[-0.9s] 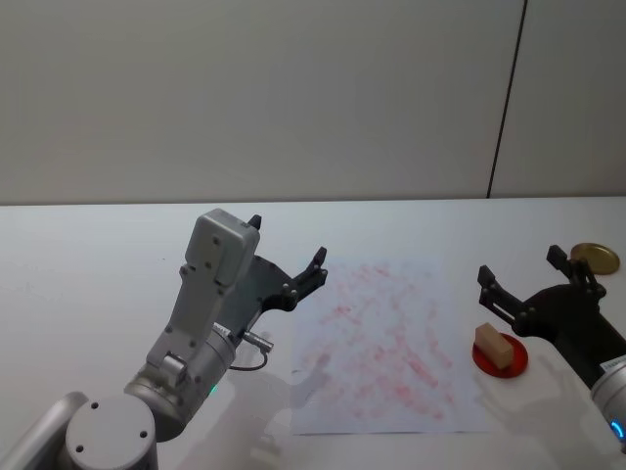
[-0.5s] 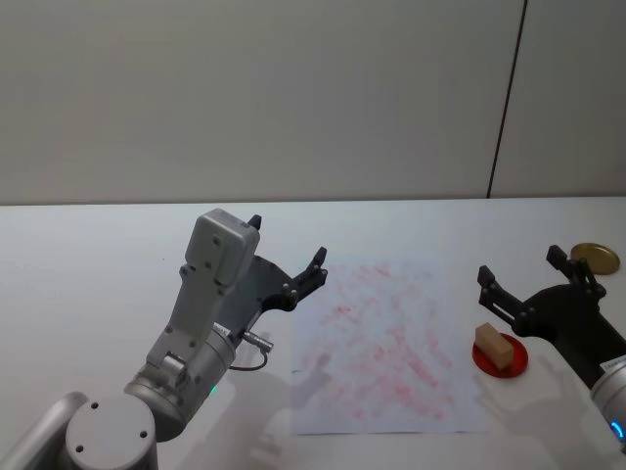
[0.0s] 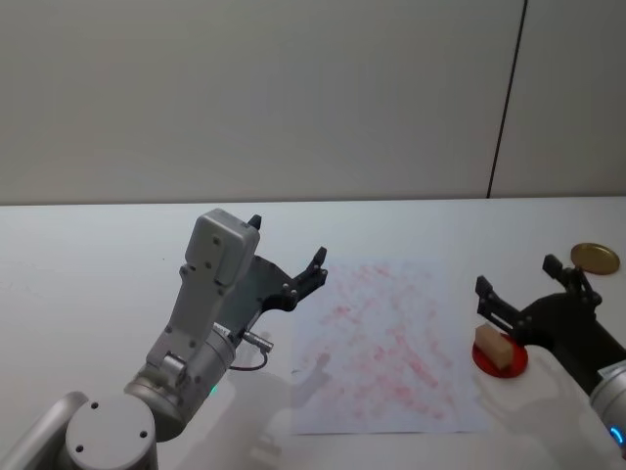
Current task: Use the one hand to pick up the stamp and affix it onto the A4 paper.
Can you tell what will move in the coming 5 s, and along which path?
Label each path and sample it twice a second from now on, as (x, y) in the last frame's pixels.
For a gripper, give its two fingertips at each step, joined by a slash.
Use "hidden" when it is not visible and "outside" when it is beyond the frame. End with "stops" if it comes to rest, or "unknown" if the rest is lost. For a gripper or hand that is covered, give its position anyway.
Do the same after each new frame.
wooden block stamp: (494, 346) (494, 346) (494, 346) (494, 346) (493, 345) (495, 337) (482, 326) (452, 332) (440, 349) (436, 353) (440, 348)
right gripper: (481, 279)/(549, 258) (481, 316)/(544, 292) (470, 335)/(529, 309) (462, 350)/(514, 324) (471, 343)/(501, 328) (482, 330)/(501, 320) (471, 320)/(489, 309) (443, 324)/(461, 315) (429, 341)/(447, 331) (425, 346)/(443, 336) (429, 340)/(447, 331)

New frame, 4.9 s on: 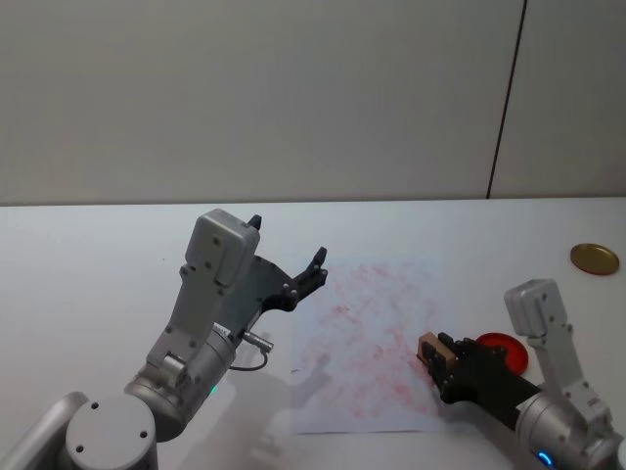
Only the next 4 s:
wooden block stamp: (436, 353) (456, 328) (476, 314) (490, 321) (495, 327) (494, 329) stops
right gripper: (425, 346)/(443, 336) (445, 320)/(463, 310) (466, 306)/(485, 297) (481, 313)/(499, 303) (484, 320)/(505, 309) (480, 327)/(508, 314) (475, 334)/(511, 319) (472, 303)/(520, 283) (469, 285)/(526, 260)

